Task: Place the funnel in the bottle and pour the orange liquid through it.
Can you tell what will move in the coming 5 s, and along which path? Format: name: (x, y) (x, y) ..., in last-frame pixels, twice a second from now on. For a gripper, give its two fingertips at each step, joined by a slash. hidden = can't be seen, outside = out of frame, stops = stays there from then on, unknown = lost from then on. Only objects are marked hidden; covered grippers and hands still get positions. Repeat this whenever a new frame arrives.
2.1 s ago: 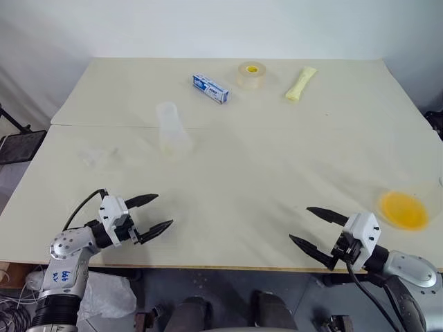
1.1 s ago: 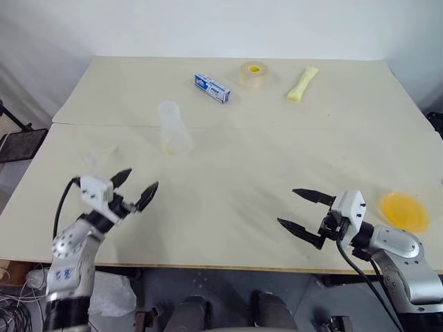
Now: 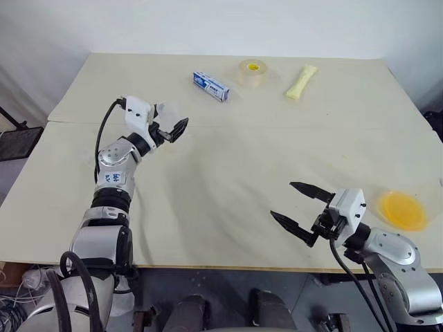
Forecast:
translucent plastic conical flask: (173, 131) (173, 131) (227, 147) (247, 168) (245, 170) (241, 171) stops
clear funnel: (98, 156) (98, 156) (98, 156) (98, 156) (98, 156) (98, 156) (98, 156) (98, 156) (98, 156) (98, 156) (116, 149)
left gripper: (162, 105)/(188, 118) (159, 111)/(187, 118) (231, 125)/(244, 146) (256, 145)/(266, 165) (256, 149)/(264, 174) (246, 150)/(253, 178) (193, 145)/(209, 167) (101, 166)/(129, 180) (66, 170)/(98, 177) (80, 153)/(107, 158) (109, 148)/(126, 150)
right gripper: (289, 183)/(270, 211) (290, 183)/(271, 212) (300, 183)/(282, 212) (302, 187)/(282, 214) (303, 186)/(281, 214) (302, 185)/(281, 214) (298, 182)/(280, 212) (290, 185)/(277, 216) (287, 186)/(276, 220) (291, 188)/(279, 221) (298, 186)/(284, 218)

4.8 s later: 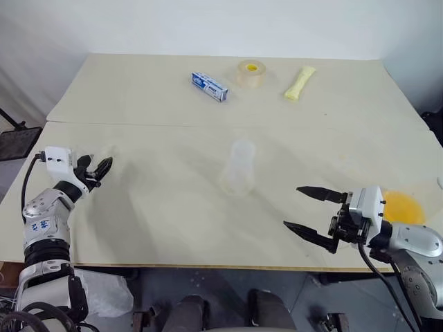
clear funnel: (98, 156) (143, 138) (187, 120) (221, 113) (236, 123) (241, 137) (244, 141) stops
left gripper: (91, 155)/(112, 157) (135, 137)/(148, 140) (179, 120)/(184, 124) (213, 113)/(215, 119) (226, 121)/(227, 125) (231, 130)/(232, 134) (239, 130)/(233, 143) (246, 98)/(234, 135) (211, 112)/(210, 146) (208, 146)/(207, 174) (212, 150)/(210, 181)
right gripper: (296, 189)/(283, 221) (301, 182)/(287, 214) (306, 174)/(290, 207) (306, 175)/(289, 208) (308, 162)/(288, 197) (310, 157)/(288, 192) (311, 159)/(288, 192) (317, 158)/(292, 191) (353, 175)/(319, 197) (414, 189)/(367, 194) (442, 193)/(405, 192)

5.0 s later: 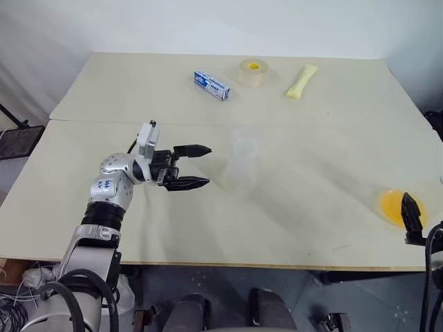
large clear carafe: (421, 199) (421, 199) (421, 199) (421, 199) (408, 184) (377, 146) (316, 117) (298, 93) (288, 87) (291, 83) (291, 80)
left gripper: (212, 150)/(210, 181) (216, 158)/(212, 190) (205, 153)/(202, 185) (204, 158)/(201, 190) (202, 157)/(200, 189) (202, 152)/(202, 182) (200, 147)/(202, 176) (200, 144)/(202, 172) (195, 141)/(198, 169) (198, 140)/(200, 168) (201, 138)/(202, 168)
right gripper: (442, 193)/(405, 192) (442, 195)/(431, 194) (442, 187)/(441, 187) (442, 176)/(431, 178) (433, 154)/(415, 157) (410, 116)/(370, 122) (322, 90)/(294, 117) (272, 82)/(262, 119) (255, 86)/(251, 120) (254, 90)/(253, 120) (253, 94)/(254, 121)

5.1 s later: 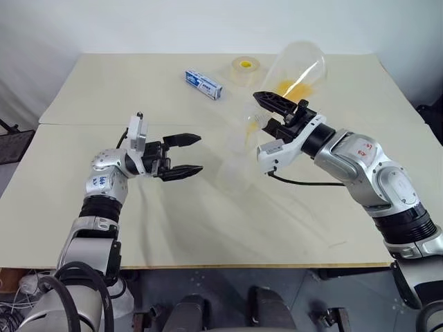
large clear carafe: (291, 80) (289, 78) (289, 75) (289, 71) (288, 69) (287, 68) (286, 66) (283, 68) (288, 78) (307, 112) (324, 140)
left gripper: (201, 138)/(203, 167) (201, 137)/(203, 166) (197, 138)/(199, 167) (192, 140)/(194, 168) (191, 139)/(193, 167) (190, 138)/(193, 166) (190, 138)/(192, 166) (190, 138)/(193, 166) (191, 141)/(195, 167) (193, 145)/(198, 169) (188, 149)/(195, 173)
right gripper: (253, 94)/(255, 122) (250, 98)/(254, 124) (249, 96)/(254, 122) (248, 94)/(254, 120) (248, 93)/(254, 120) (248, 92)/(254, 119) (246, 92)/(253, 118) (244, 95)/(251, 120) (270, 85)/(263, 111) (330, 87)/(297, 104) (352, 129)/(318, 138)

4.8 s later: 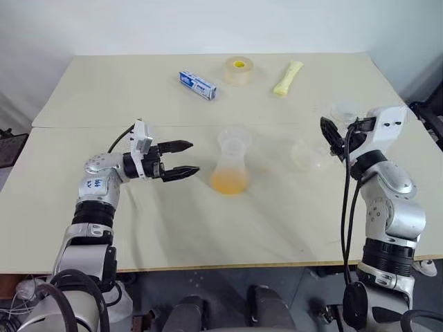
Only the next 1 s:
left gripper: (193, 145)/(200, 168) (181, 157)/(187, 180) (169, 168)/(174, 193)
right gripper: (360, 113)/(321, 117) (340, 153)/(312, 170) (320, 193)/(304, 223)

